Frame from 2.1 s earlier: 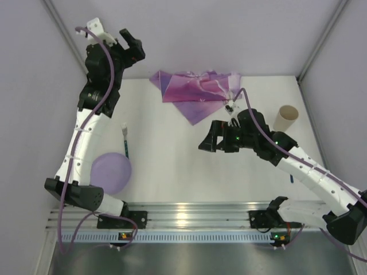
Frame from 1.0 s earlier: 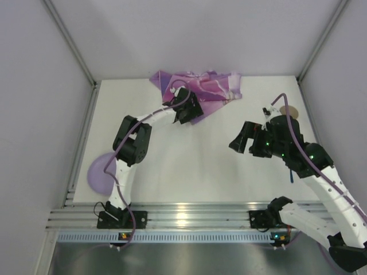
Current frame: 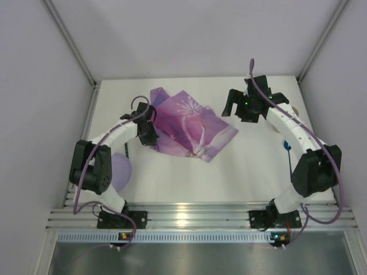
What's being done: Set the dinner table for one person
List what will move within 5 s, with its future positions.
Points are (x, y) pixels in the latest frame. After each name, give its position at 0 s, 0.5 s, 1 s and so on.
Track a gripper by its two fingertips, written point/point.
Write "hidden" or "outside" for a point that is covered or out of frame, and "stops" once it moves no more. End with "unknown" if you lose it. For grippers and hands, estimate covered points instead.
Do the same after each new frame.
pink and purple printed placemat: (188, 127) (187, 132) (187, 132) (185, 132) (190, 133) (203, 140) (197, 153) (196, 156) stops
beige cup: (286, 119) (286, 119) (286, 119) (286, 119) (287, 118) (298, 120) (314, 130) (318, 137) (319, 144) (319, 153) (318, 163)
robot's left gripper: (156, 145)/(156, 145) (155, 155)/(155, 155) (154, 154)/(154, 154) (154, 155)/(154, 155) (154, 155)/(154, 155) (150, 154)/(150, 154) (143, 171)/(157, 162) (149, 135)/(166, 129) (145, 124)/(159, 119) (164, 121)/(168, 119) (170, 122)/(170, 122)
robot's right gripper: (223, 115)/(241, 120) (221, 130)/(237, 135) (225, 128)/(241, 132) (210, 131)/(222, 133) (219, 138)/(219, 138) (256, 155)/(256, 155) (236, 166)/(256, 171) (227, 130)/(247, 134) (217, 120)/(234, 122) (213, 121)/(228, 124) (215, 126)/(215, 126)

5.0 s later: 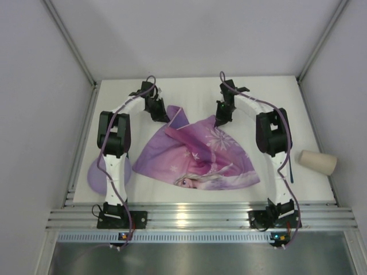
pink and purple printed placemat: (196, 156) (200, 154) (203, 152) stops
fork with teal handle: (126, 141) (126, 141) (126, 141) (126, 141) (126, 141) (126, 142) (130, 138) (142, 135) (155, 151) stops
beige cup: (318, 162) (314, 175) (308, 182) (302, 184) stops
robot's left gripper: (170, 122)/(170, 122) (151, 126)/(151, 126) (146, 130)/(146, 130) (131, 118)/(146, 111) (113, 139)/(128, 134) (124, 144)/(130, 142) (125, 134)/(126, 134) (147, 132)/(147, 132) (153, 150)/(157, 150) (139, 145)/(151, 144) (120, 162)/(131, 159)
robot's right gripper: (215, 126)/(215, 126) (249, 124)/(249, 124) (251, 116)/(251, 116) (245, 112)/(263, 118) (247, 116)/(266, 124) (248, 127)/(268, 133) (251, 129)/(271, 135) (250, 135)/(270, 141) (252, 141)/(272, 148) (252, 144)/(272, 150) (252, 147)/(272, 153)

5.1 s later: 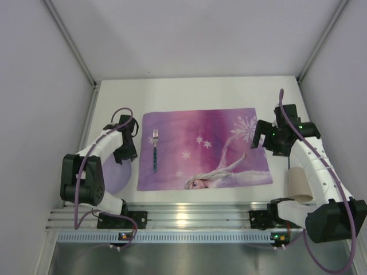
lavender plate: (110, 173) (104, 171) (143, 150) (196, 143) stops
beige cup: (299, 184) (299, 184) (299, 184) (299, 184) (299, 184) (299, 184) (299, 184) (299, 184) (299, 184) (302, 174) (304, 165)
robot's left gripper: (122, 164)/(131, 161) (124, 165)/(124, 165) (168, 118)/(168, 118) (211, 151)/(212, 151) (204, 154)/(217, 160) (209, 145)/(225, 151) (199, 156)/(214, 162) (196, 155)/(210, 160) (197, 152)/(211, 156) (193, 154)/(208, 158) (202, 154)/(217, 159)
robot's right gripper: (252, 147)/(272, 153) (252, 147)/(272, 153) (252, 147)/(272, 153) (256, 150)/(277, 156) (264, 151)/(286, 160) (290, 150)/(305, 170) (281, 170)/(287, 192) (289, 162)/(301, 182) (284, 179)/(299, 194) (289, 173)/(304, 186) (295, 152)/(310, 166)

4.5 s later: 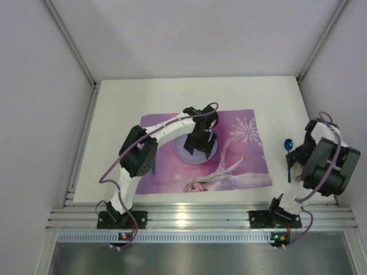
lavender plate: (195, 144) (195, 144) (195, 146) (195, 151) (195, 155) stops
beige cup: (303, 172) (305, 164) (306, 159) (306, 159) hidden hidden (293, 130) (263, 125) (248, 127) (243, 126) (241, 126)
robot's left gripper: (193, 154)/(208, 158) (203, 155)/(217, 159) (200, 160)/(214, 166) (196, 167)/(209, 174) (192, 172)/(205, 179) (191, 172)/(207, 180) (195, 165)/(213, 174) (193, 148)/(211, 154) (179, 145)/(198, 148) (171, 144)/(190, 145) (172, 142)/(191, 143)
robot's right gripper: (290, 170)/(305, 183) (295, 151)/(310, 165) (294, 146)/(307, 163) (299, 150)/(305, 159) (309, 150)/(309, 150) (319, 127)/(319, 127) (299, 113)/(299, 113) (259, 112)/(259, 112) (245, 120)/(245, 120) (234, 115)/(236, 116) (229, 112)/(236, 117)

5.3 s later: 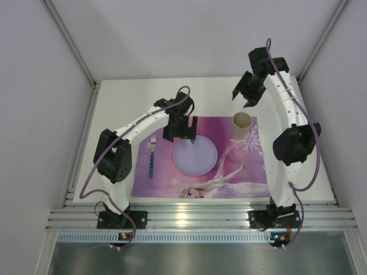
blue metallic spoon: hidden (288, 159) (288, 159) (290, 159) (288, 157) (269, 148) (251, 158) (233, 162) (225, 161) (225, 159) (225, 158)
robot's left gripper: (174, 141)/(193, 142) (177, 142)/(195, 143) (175, 147)/(194, 148) (171, 151)/(190, 152) (172, 147)/(191, 148) (175, 135)/(195, 135) (170, 135)/(190, 134) (163, 135)/(184, 133) (158, 139)/(179, 137) stops
robot's right gripper: (234, 100)/(244, 106) (292, 129)/(302, 138) (288, 151)/(297, 157) (288, 156)/(291, 157) (293, 153)/(293, 153) (275, 125)/(275, 125) (252, 150)/(252, 150) (232, 155)/(232, 155) (225, 157)/(225, 157) (226, 153)/(226, 153) (221, 149)/(229, 149)

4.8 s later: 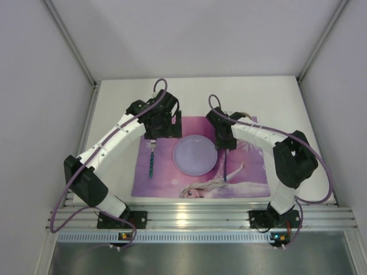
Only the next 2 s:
robot's left gripper: (157, 138)/(178, 137) (156, 138)/(177, 137) (153, 139)/(174, 138) (130, 137)/(152, 133) (126, 133)/(148, 129)
robot's right gripper: (221, 149)/(228, 150) (211, 141)/(228, 140) (233, 169)/(251, 168) (238, 172)/(256, 174) (242, 170)/(259, 173)

